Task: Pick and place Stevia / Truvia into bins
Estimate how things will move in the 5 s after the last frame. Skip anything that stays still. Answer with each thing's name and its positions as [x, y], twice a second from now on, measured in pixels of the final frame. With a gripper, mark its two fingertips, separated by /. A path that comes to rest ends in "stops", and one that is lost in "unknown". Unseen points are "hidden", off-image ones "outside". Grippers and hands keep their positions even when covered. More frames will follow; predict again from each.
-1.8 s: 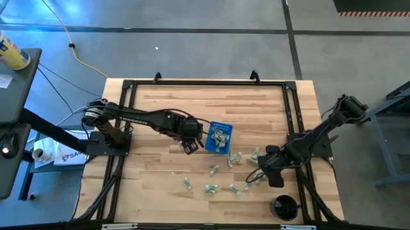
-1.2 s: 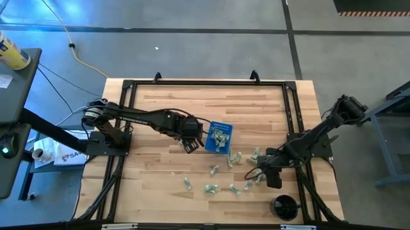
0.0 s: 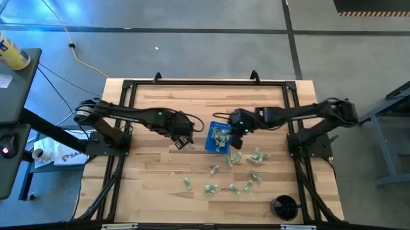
robot's left gripper: [174, 126]/[179, 132] [172, 136]/[176, 139] [179, 142]/[186, 147] [184, 139]/[184, 148] [184, 142]/[182, 150] [184, 144]/[184, 146] [215, 139]/[215, 141] [202, 131]/[201, 138] [180, 132]/[184, 138] [181, 130]/[185, 136] [183, 130]/[184, 131]
robot's right gripper: [227, 134]/[228, 134] [224, 126]/[227, 118] [242, 129]/[248, 118] [244, 130]/[248, 119] [246, 123]/[252, 112] [250, 121]/[256, 110] [254, 116]/[260, 105] [258, 126]/[263, 115] [252, 130]/[257, 119] stops

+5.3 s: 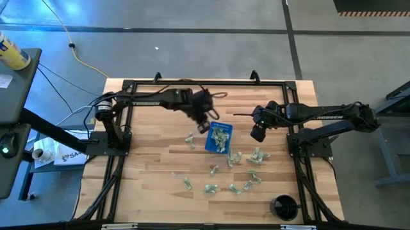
green sweetener packet: [192, 144] [192, 144] [192, 144] [192, 144] [192, 144] [192, 144] [192, 144] [192, 144] [192, 144] hidden [217, 135]
green sweetener packet: [264, 155] [264, 155] [264, 155] hidden hidden hidden [222, 136] stops
robot's left gripper: [208, 120]/[208, 121] [223, 135]/[224, 138] [210, 129]/[213, 138] [194, 123]/[196, 130] [183, 125]/[185, 131] [173, 133]/[176, 138] [180, 133]/[183, 138] [188, 135]/[191, 141] [192, 132]/[193, 135] [205, 125]/[205, 126] [187, 131]/[190, 137]
robot's right gripper: [253, 127]/[259, 117] [258, 133]/[262, 123] [266, 153]/[265, 141] [266, 162]/[266, 151] [265, 158]/[265, 156] [245, 144]/[245, 144] [222, 137]/[225, 133] [236, 132]/[242, 122] [241, 136]/[246, 125] [248, 132]/[253, 122] [249, 131]/[255, 121]

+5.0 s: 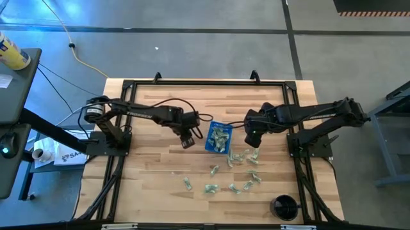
robot's left gripper: [187, 131]/[190, 137] [184, 120]/[190, 128] [182, 127]/[186, 135] [191, 122]/[192, 124] [221, 126]/[221, 127] [203, 127]/[205, 137] [190, 135]/[191, 144] [190, 139]/[190, 144] [198, 133]/[198, 134] [217, 134]/[217, 140] [201, 130]/[203, 138]
robot's right gripper: [249, 131]/[255, 121] [250, 130]/[255, 121] [250, 129]/[255, 120] [250, 127]/[256, 118] [252, 127]/[257, 117] [255, 128]/[259, 118] [258, 143]/[261, 133] [258, 145]/[261, 135] [259, 146]/[262, 136] [261, 158]/[260, 147] [257, 159]/[253, 148]

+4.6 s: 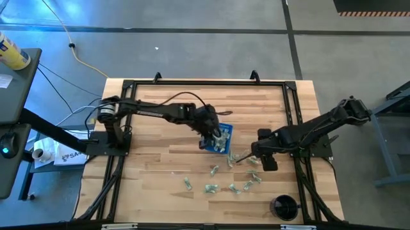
green sweetener packet: [188, 183] [188, 183] [188, 183] [188, 183] [188, 183] [188, 183] [188, 183] [188, 183] hidden hidden [212, 145]
robot's left gripper: [215, 132]/[216, 140] [200, 130]/[201, 138] [194, 133]/[195, 139] [178, 135]/[180, 141] [179, 152]/[180, 157] [178, 160]/[175, 166] [186, 178]/[182, 184] [187, 179]/[183, 184] [188, 168]/[187, 169] [214, 136]/[213, 139] [194, 135]/[195, 147]
robot's right gripper: [260, 159]/[258, 149] [256, 156]/[253, 146] [256, 156]/[255, 150] [242, 141]/[242, 141] [222, 137]/[223, 133] [234, 151]/[237, 140] [248, 169]/[252, 157] [253, 173]/[258, 161] [256, 176]/[261, 165] [255, 174]/[260, 163] [254, 168]/[260, 159]

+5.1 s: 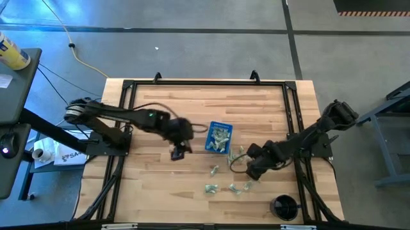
robot's left gripper: [189, 139]/[189, 150] [184, 145]/[185, 155] [185, 142]/[186, 153] [185, 142]/[186, 153] [197, 164]/[196, 175] [212, 165]/[215, 175] [214, 164]/[218, 173] [212, 163]/[212, 165] [217, 137]/[218, 139] [208, 136]/[208, 149] [187, 148]/[189, 162]
robot's right gripper: [253, 167]/[259, 158] [251, 161]/[255, 156] [233, 152]/[233, 152] [217, 142]/[220, 139] [233, 161]/[238, 153] [245, 172]/[251, 163] [246, 171]/[252, 163] [247, 169]/[253, 160] [249, 174]/[255, 165] [260, 182]/[266, 173] [256, 183]/[261, 174]

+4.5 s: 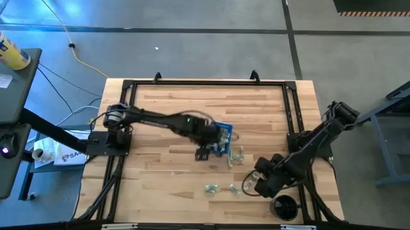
green sweetener packet: [256, 177] hidden hidden hidden hidden [222, 140] stops
robot's left gripper: [208, 136]/[208, 149] [187, 148]/[189, 162] [182, 147]/[184, 161] [182, 147]/[183, 161] [179, 148]/[180, 162] [195, 163]/[194, 176] [208, 169]/[208, 181] [212, 177]/[212, 187] [206, 174]/[206, 180] [196, 147]/[196, 148] [215, 133]/[216, 138]
robot's right gripper: [260, 182]/[266, 173] [256, 183]/[261, 174] [256, 179]/[259, 173] [241, 170]/[242, 170] [222, 140]/[224, 138] [237, 154]/[241, 147] [246, 170]/[250, 162] [249, 171]/[254, 163] [250, 170]/[254, 162] stops

